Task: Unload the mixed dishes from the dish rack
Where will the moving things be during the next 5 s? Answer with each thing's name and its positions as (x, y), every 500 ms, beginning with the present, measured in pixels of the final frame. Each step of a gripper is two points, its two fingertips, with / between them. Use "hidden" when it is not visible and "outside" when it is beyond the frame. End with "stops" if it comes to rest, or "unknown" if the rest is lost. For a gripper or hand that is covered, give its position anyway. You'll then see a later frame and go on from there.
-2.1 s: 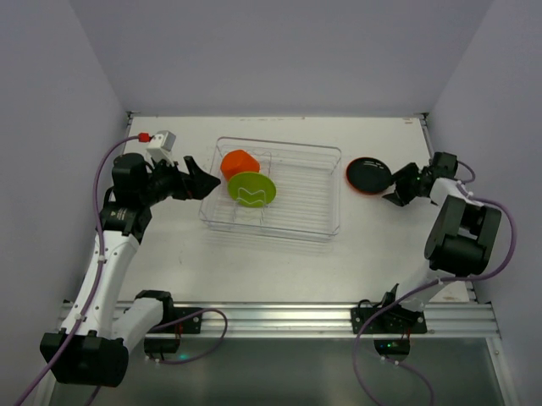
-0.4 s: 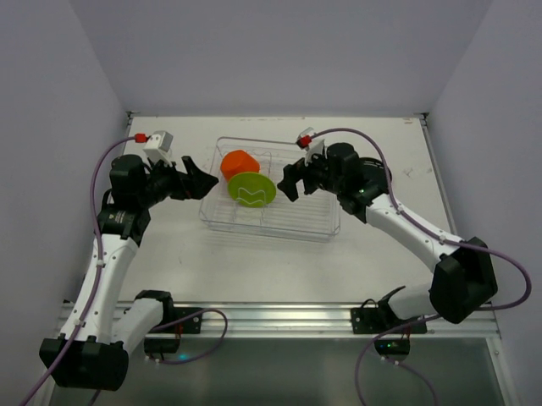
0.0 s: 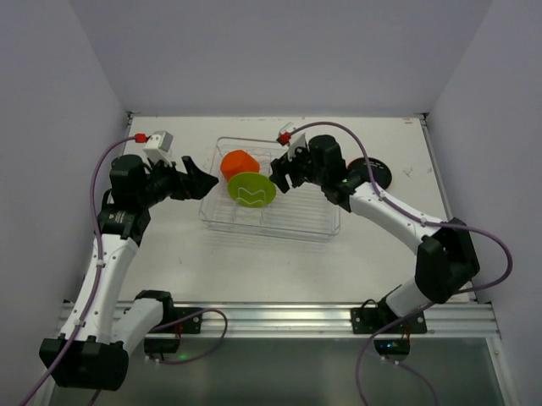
green plate: (252, 189) (252, 189) (252, 189) (252, 189) (252, 189) (252, 189) (251, 189) (248, 187) (249, 181) (258, 170) (279, 158)
robot's right gripper: (270, 178)/(286, 163) (265, 184)/(275, 172) (260, 184)/(269, 173) (261, 179)/(267, 172) (260, 179)/(265, 175) (262, 178)/(266, 174) (262, 179)/(264, 176) (262, 178)/(264, 177) (265, 177)/(266, 176) (271, 165)/(272, 164) (298, 156)/(299, 155)

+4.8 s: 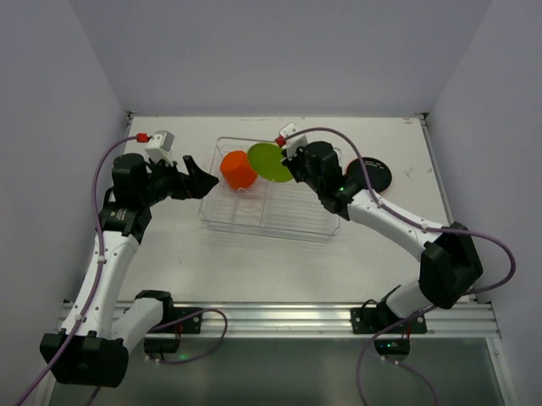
green plate: (272, 162) (300, 151) (332, 142) (355, 144) (366, 155) (369, 169) (369, 170) (368, 169) (368, 172) stops
robot's right gripper: (289, 158)/(291, 157) (324, 149)/(326, 149) (354, 148)/(355, 148) (377, 155)/(378, 156) (381, 169)/(382, 169) (383, 179)/(384, 180) (381, 183)/(382, 184) (381, 182)/(382, 182) (381, 183)/(382, 184) (380, 182)/(383, 187) (378, 176)/(387, 191)

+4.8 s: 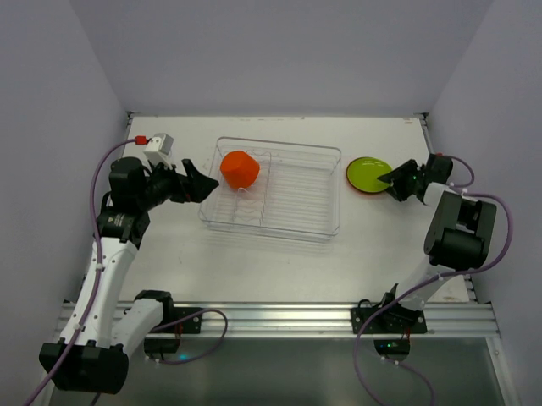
robot's left gripper: (193, 179)/(217, 181) (193, 178)/(217, 181) (195, 179)/(218, 181) (194, 173)/(219, 171) (184, 157)/(212, 154) (178, 161)/(207, 159) (177, 177)/(205, 171) (186, 187)/(210, 179) (188, 188)/(212, 179) (193, 185)/(218, 177) (191, 181)/(217, 173)
robot's right gripper: (379, 178)/(385, 188) (377, 176)/(388, 194) (366, 166)/(379, 182) (322, 155)/(337, 164) (280, 149)/(295, 159) (246, 152)/(264, 160) (236, 163)/(258, 170) (239, 165)/(261, 173) (236, 164)/(258, 173) (236, 162)/(256, 172) (232, 160)/(249, 170)

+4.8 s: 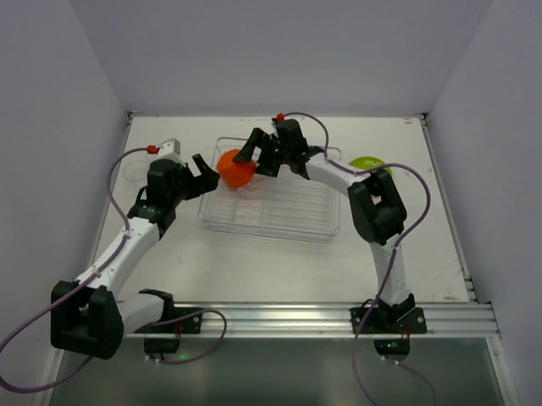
orange bowl: (236, 168) (232, 170) (227, 171) (227, 171) (226, 171) (225, 166) (226, 156) (229, 144) (237, 130) (282, 148) (339, 183)
robot's left gripper: (192, 183)/(217, 175) (191, 180)/(216, 173) (190, 180)/(216, 173) (190, 180)/(216, 173) (189, 181)/(215, 174) (189, 180)/(215, 173) (189, 176)/(215, 170) (183, 170)/(210, 163) (182, 172)/(210, 165) stops
robot's right gripper: (234, 160)/(252, 171) (233, 161)/(245, 170) (231, 162)/(236, 166) (230, 162)/(235, 166) (228, 163)/(230, 165) (227, 164)/(227, 164) (231, 154)/(231, 154) (233, 141)/(233, 141) (242, 130)/(242, 130) (278, 143)/(279, 143) (338, 183)/(338, 183)

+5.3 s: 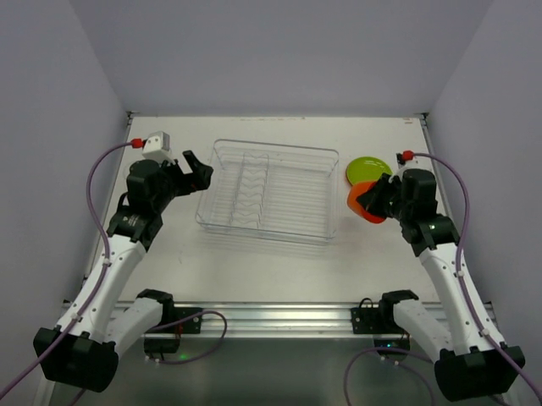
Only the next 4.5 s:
orange bowl: (368, 202) (374, 221) (377, 219) (382, 218) stops
robot's left gripper: (182, 173)/(210, 168) (182, 175)/(210, 170) (182, 175)/(210, 170) (182, 175)/(210, 170) (182, 173)/(210, 169) (182, 173)/(211, 169) (182, 172)/(210, 168) (177, 173)/(207, 171) (176, 180)/(206, 181) (179, 184)/(209, 187)
robot's right gripper: (358, 198)/(359, 198) (362, 213)/(363, 214) (364, 208)/(364, 209) (367, 207)/(368, 207) (365, 207)/(367, 208) (361, 208)/(367, 212) (359, 198)/(378, 208) (357, 184)/(384, 196) (350, 200)/(374, 204) (349, 208)/(373, 207)

